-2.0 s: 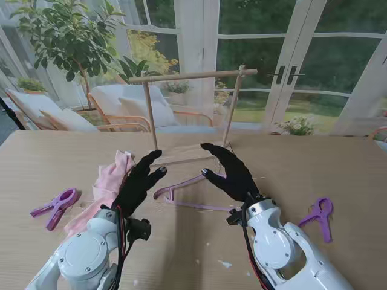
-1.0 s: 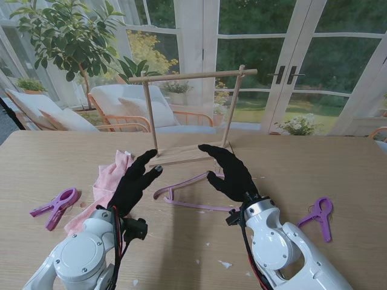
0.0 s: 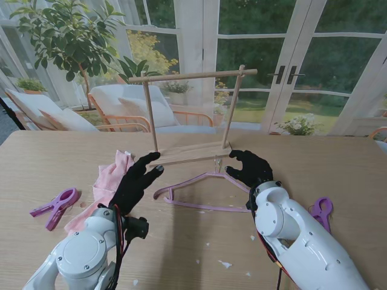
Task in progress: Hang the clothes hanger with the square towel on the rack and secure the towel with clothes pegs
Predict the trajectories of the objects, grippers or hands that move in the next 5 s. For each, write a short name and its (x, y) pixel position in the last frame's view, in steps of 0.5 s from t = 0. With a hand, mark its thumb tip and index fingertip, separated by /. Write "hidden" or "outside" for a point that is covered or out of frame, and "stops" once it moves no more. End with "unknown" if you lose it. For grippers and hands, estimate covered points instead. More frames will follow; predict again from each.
purple clothes hanger: (212, 190) (212, 190) (211, 191) (209, 192) (207, 189) (205, 184) (203, 176) (202, 168) (203, 165) (203, 163) (204, 161)
right robot hand: (226, 169)/(230, 155) (227, 175)/(232, 165) (225, 187)/(230, 176) (226, 188)/(229, 178) (225, 185)/(227, 176) (223, 179)/(225, 171) (221, 172)/(221, 164) (218, 167)/(220, 158) (216, 163)/(221, 156) (215, 158)/(223, 153) (217, 154)/(223, 154)

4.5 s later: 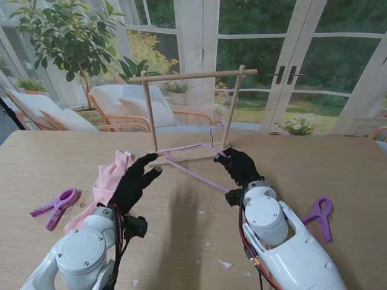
left robot hand: (161, 169)/(157, 155) (161, 169)/(157, 156) (161, 170)/(158, 156) (152, 170)/(148, 155) (135, 170)/(130, 153) (119, 180)/(115, 170) (110, 189)/(110, 186) (105, 197)/(104, 195) (111, 202)/(97, 184) (113, 204)/(104, 189) (106, 197)/(101, 182)
right robot hand: (215, 158)/(223, 153) (217, 154)/(223, 154) (220, 150)/(224, 154) stops

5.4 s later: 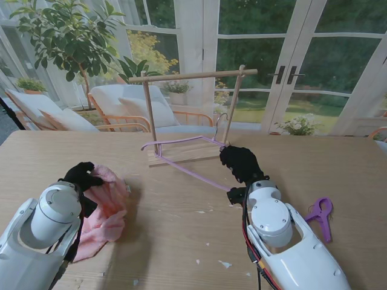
purple clothes hanger: (200, 158) (196, 158) (192, 159) (185, 158) (181, 156) (181, 153) (184, 149) (183, 147) (188, 147) (192, 144) (190, 141)
pink square towel: (98, 212) (100, 206) (126, 184) (156, 177) (168, 176) (170, 179) (170, 184) (171, 186) (170, 193) (171, 191) (171, 187)
left robot hand: (102, 181)/(94, 167) (111, 168)/(98, 153) (131, 140)/(116, 123) (161, 133)/(148, 115) (180, 135)/(168, 117) (187, 141)/(179, 121) (189, 149)/(184, 132) (188, 143)/(183, 126) (185, 156)/(187, 127) (173, 150)/(170, 127) (151, 168)/(149, 147)
right robot hand: (221, 148)/(223, 155) (219, 149)/(220, 156) (215, 149)/(216, 157) (212, 145)/(211, 155) (208, 144)/(206, 154) (205, 143)/(203, 152) (206, 139)/(204, 148) (207, 138)/(205, 147) (207, 138)/(205, 147) (210, 137)/(208, 145) (208, 135)/(206, 143)

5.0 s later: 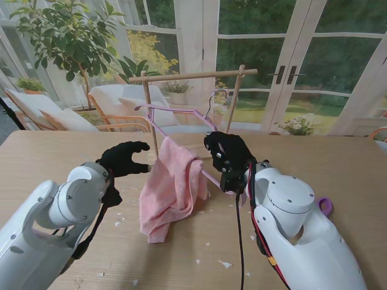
purple clothes hanger: (190, 141) (187, 143) (187, 143) (190, 146) (196, 147) (191, 150) (183, 153) (179, 154) (179, 151) (181, 144) (181, 136)
pink square towel: (171, 187) (170, 188) (168, 188) (161, 184) (162, 183) (162, 187) (160, 189) (158, 192) stops
left robot hand: (151, 168)/(149, 147) (156, 157)/(154, 142) (156, 150)/(153, 144) (145, 140)/(142, 138) (134, 134)/(131, 123) (150, 135)/(150, 110) (169, 136)/(168, 116) (175, 136)/(172, 124) (177, 134)/(171, 124) (178, 129)/(168, 120) (174, 125)/(165, 116)
right robot hand: (208, 135)/(206, 143) (204, 137)/(202, 146) (204, 137)/(202, 146) (205, 140)/(204, 149) (210, 140)/(209, 149) (206, 143)/(205, 152) (198, 147)/(198, 156) (195, 147)/(194, 157) (195, 144)/(196, 151) (198, 137)/(206, 130) (210, 122)/(217, 109)

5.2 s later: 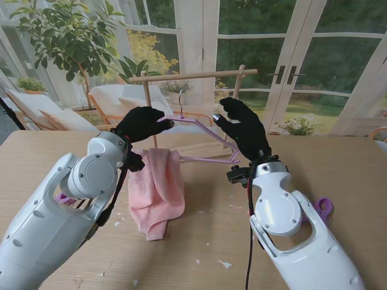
purple clothes hanger: (181, 134) (180, 126) (182, 118) (185, 113) (186, 112) (185, 111) (181, 113) (180, 118) (174, 111) (172, 105) (172, 106)
pink square towel: (156, 191) (155, 189) (157, 187) (159, 185) (159, 184) (159, 184) (158, 184) (166, 177) (174, 167) (177, 170) (179, 169)
left robot hand: (173, 123)/(164, 115) (169, 117)/(158, 111) (171, 111)/(160, 105) (175, 107)/(163, 101) (175, 105)/(163, 99) (174, 104)/(161, 98) (171, 106)/(159, 101) (169, 111)/(157, 105) (160, 104)/(149, 100) (156, 99)/(144, 95) (157, 100)/(145, 95)
right robot hand: (215, 117)/(221, 101) (227, 144)/(226, 119) (208, 177)/(203, 154) (192, 184)/(194, 165) (180, 192)/(191, 175) (184, 182)/(190, 179) (182, 176)/(188, 170) (187, 143)/(193, 137) (207, 133)/(214, 129) (218, 141)/(224, 136) (218, 142)/(223, 137)

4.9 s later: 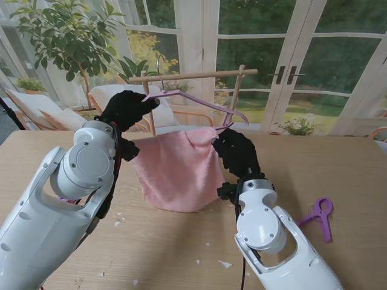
purple clothes hanger: (173, 107) (170, 103) (169, 102) (169, 104) (181, 110) (192, 113) (197, 114) (201, 113) (212, 108) (217, 103) (213, 102)
pink square towel: (178, 170) (181, 167) (180, 166) (178, 168) (184, 171) (189, 172) (191, 173) (192, 173) (197, 168) (201, 164) (201, 164)
left robot hand: (158, 101)/(147, 97) (154, 97)/(141, 93) (152, 96)/(140, 92) (156, 98)/(144, 93) (172, 102)/(161, 97) (183, 105)/(172, 100) (188, 105)/(177, 98) (190, 106)/(181, 96) (169, 106)/(162, 91) (150, 118)/(144, 100) (147, 139)/(150, 120)
right robot hand: (213, 141)/(220, 136) (226, 142)/(231, 139) (224, 148)/(229, 145) (235, 142)/(249, 123) (217, 133)/(229, 102) (202, 119)/(213, 89) (202, 110)/(213, 99) (206, 104)/(214, 99) (218, 100)/(225, 95) (224, 95)/(231, 91) (220, 95)/(228, 89)

